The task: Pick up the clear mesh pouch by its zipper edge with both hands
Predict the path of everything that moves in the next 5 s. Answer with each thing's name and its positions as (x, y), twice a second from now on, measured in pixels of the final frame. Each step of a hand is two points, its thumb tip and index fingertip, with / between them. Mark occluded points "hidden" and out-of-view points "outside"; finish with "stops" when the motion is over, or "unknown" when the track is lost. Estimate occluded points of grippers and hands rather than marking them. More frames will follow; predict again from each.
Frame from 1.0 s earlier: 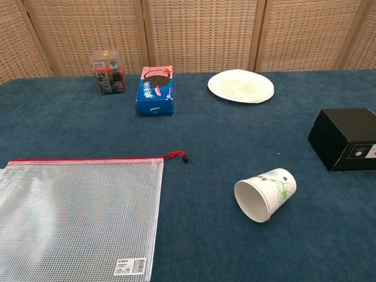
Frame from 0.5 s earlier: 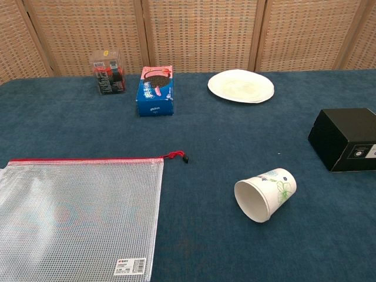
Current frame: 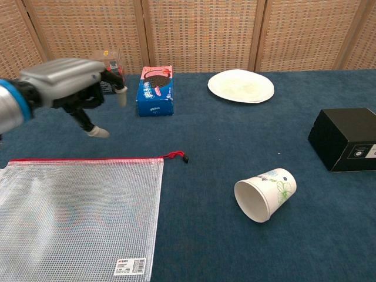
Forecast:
clear mesh pouch with red zipper: (66, 223) (66, 223) (66, 223) (66, 223) (66, 223) (66, 223) (75, 214) (109, 191) (130, 180) (140, 177) (143, 177)
left robot hand: (107, 135)/(123, 105) (154, 145)/(163, 133) (170, 153)/(177, 145) (181, 158)/(186, 152) (181, 156)/(184, 153) (180, 147)/(184, 144) (174, 115)/(178, 111) (177, 70)/(181, 65) (188, 53)/(190, 47) (197, 51)/(199, 45) (201, 53)/(203, 46)
right robot hand: outside outside outside outside outside outside outside (312, 127)/(283, 83) (246, 117)/(232, 92) (203, 108)/(201, 96) (192, 106)/(195, 97)

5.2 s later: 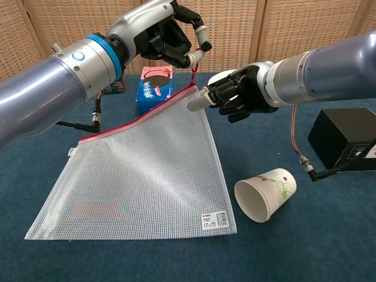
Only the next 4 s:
clear mesh pouch with red zipper: (143, 177) (144, 178) (149, 175) (166, 159) (187, 134) (204, 113) (214, 102) (199, 131) (176, 172)
white floral paper cup: (265, 194) (265, 194) (265, 194) (265, 194) (265, 194) (265, 194) (265, 194) (268, 197) (271, 200)
left robot hand: (202, 53)/(204, 46) (203, 53)/(205, 46) (196, 58)/(199, 51) (170, 65)/(172, 59) (144, 75)/(147, 69) (110, 82)/(112, 75) (87, 86)/(88, 79) (81, 93)/(83, 65) (76, 103)/(79, 42)
right robot hand: (189, 106)/(194, 98) (187, 103)/(191, 100) (192, 99)/(194, 96) (199, 78)/(201, 75) (212, 43)/(215, 40) (244, 22)/(247, 20) (268, 15)/(271, 13) (277, 29)/(284, 18) (283, 42)/(297, 18)

